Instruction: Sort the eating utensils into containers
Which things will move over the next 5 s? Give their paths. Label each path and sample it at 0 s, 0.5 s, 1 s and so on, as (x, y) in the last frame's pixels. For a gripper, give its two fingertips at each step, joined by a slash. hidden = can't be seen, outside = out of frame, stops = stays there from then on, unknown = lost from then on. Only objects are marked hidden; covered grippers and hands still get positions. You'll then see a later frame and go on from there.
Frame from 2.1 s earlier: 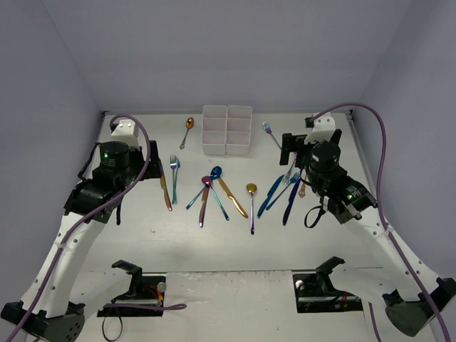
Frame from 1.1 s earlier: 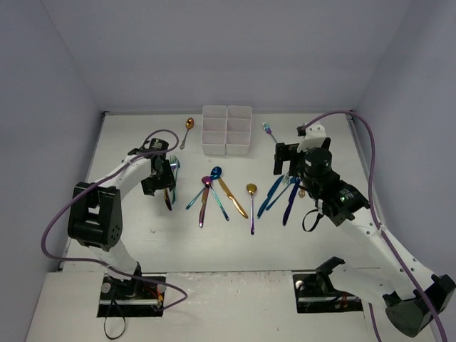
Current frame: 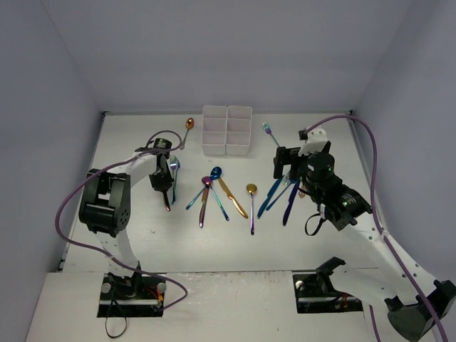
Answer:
gold knife with purple tip: (164, 186) (166, 158) (179, 151) (195, 151) (205, 143) (232, 112) (239, 98) (240, 97) hidden hidden hidden
robot's left gripper: (162, 190)/(165, 190) (155, 165)/(158, 164) (184, 157)/(188, 158) (193, 157)/(196, 158) (188, 152)/(202, 158) (158, 177)/(184, 180) (159, 182)/(185, 184) (161, 183)/(186, 185) (161, 183)/(186, 185) (161, 188)/(186, 189) (166, 197)/(191, 196)
robot's right gripper: (274, 158)/(304, 154) (239, 146)/(265, 140) (203, 140)/(222, 133) (195, 141)/(205, 138) (198, 138)/(199, 137) (236, 98)/(237, 98) (240, 91)/(241, 91) (242, 88)/(243, 88) (247, 84)/(248, 84) (240, 104)/(243, 104) (244, 113)/(258, 115)

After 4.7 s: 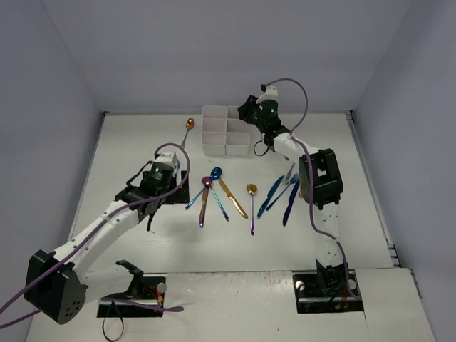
iridescent copper-purple knife: (204, 202) (204, 202) (204, 202) (204, 202) (204, 202) (197, 216) (196, 212) (198, 208) (205, 182) (210, 169) (215, 166)
blue long spoon: (204, 188) (204, 188) (204, 188) (203, 188) (201, 188) (195, 198) stops
robot's left gripper: (161, 193)/(186, 193) (172, 204)/(197, 202) (187, 206)/(206, 205) (199, 205)/(210, 206) (205, 205)/(208, 205) (195, 217)/(198, 218) (193, 216)/(196, 217) (194, 216)/(197, 216) (203, 183)/(206, 184) (208, 172)/(210, 174) (211, 172)/(214, 173)
robot's right gripper: (239, 109)/(246, 110) (254, 103)/(277, 104) (277, 128)/(304, 129) (284, 143)/(312, 144) (283, 146)/(311, 147) (276, 150)/(304, 150) (273, 153)/(299, 151) (263, 157)/(287, 154) (225, 155)/(245, 152) (215, 147)/(232, 146) (218, 150)/(219, 150)

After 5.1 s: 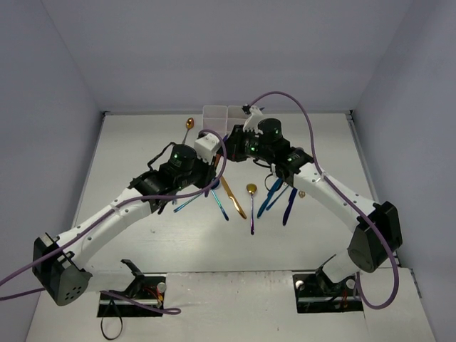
iridescent copper-purple knife: (216, 165) (227, 138) (243, 103) (242, 96) (244, 104) hidden (248, 117) stops
robot's left gripper: (212, 171)/(214, 173) (185, 163)/(210, 171) (156, 186)/(182, 187) (156, 187)/(182, 188) (159, 191)/(184, 190) (159, 194)/(184, 193) (158, 187)/(184, 187) (153, 179)/(179, 183) (146, 178)/(173, 181) stops
robot's right gripper: (216, 149)/(217, 149) (228, 123)/(229, 123) (247, 90)/(248, 90) (247, 83)/(248, 83) (244, 99)/(245, 99) (243, 110)/(255, 111) (251, 119)/(275, 116) (229, 189)/(246, 178) (230, 206)/(242, 198) (232, 201)/(239, 197) (233, 198)/(235, 197)

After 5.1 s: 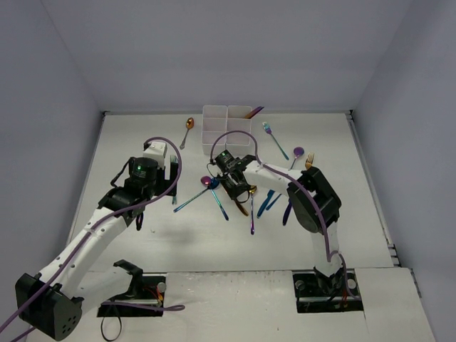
gold knife: (232, 194) (233, 156) (235, 115) (238, 106) (241, 96) (241, 92) (241, 96) (242, 103) (245, 110) stops
robot's right gripper: (233, 198)/(235, 196) (228, 163)/(230, 161) (239, 108)/(242, 107) (241, 94)/(244, 94) (240, 101)/(242, 101) (241, 90)/(243, 90) (240, 101)/(242, 102) (237, 113)/(241, 114) (231, 106)/(247, 109) (272, 144)/(297, 150) (279, 198)/(300, 204)

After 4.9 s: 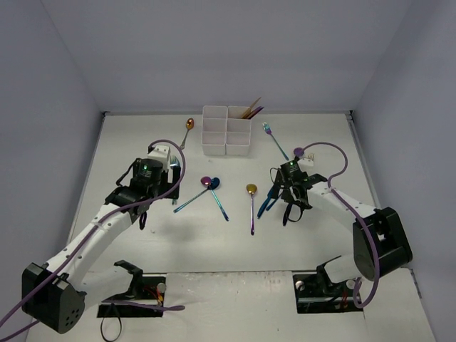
dark indigo knife: (291, 201) (291, 201) (291, 201) (292, 184) (293, 140) (259, 92) (240, 85) (240, 94) hidden hidden (245, 112)
robot's right gripper: (278, 196)/(301, 202) (285, 203)/(299, 207) (289, 203)/(293, 205) (291, 202)/(294, 203) (292, 147)/(294, 148) (257, 96)/(260, 96) (239, 90)/(241, 91) (239, 98)/(241, 99) (237, 111)/(241, 112) (241, 105)/(254, 109) (261, 164)/(278, 168)

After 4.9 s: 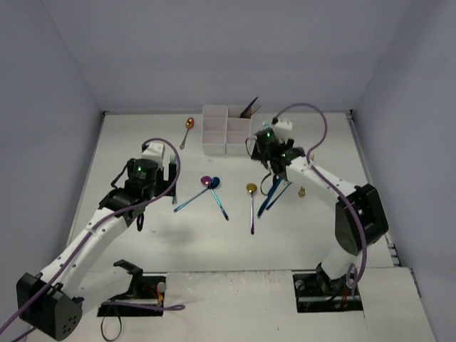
teal blue knife: (270, 196) (270, 196) (269, 193) (265, 180) (260, 167) (262, 158) (261, 157) (260, 157) (260, 157) (262, 169) (269, 179)
robot's right gripper: (260, 153)/(277, 158) (262, 187)/(275, 191) (265, 196)/(273, 198) (267, 196)/(270, 197) (270, 172)/(273, 173) (262, 104)/(263, 105) (267, 142)/(278, 145) (259, 156)/(270, 159) (258, 153)/(268, 157) (258, 166)/(268, 168) (268, 179)/(278, 179)

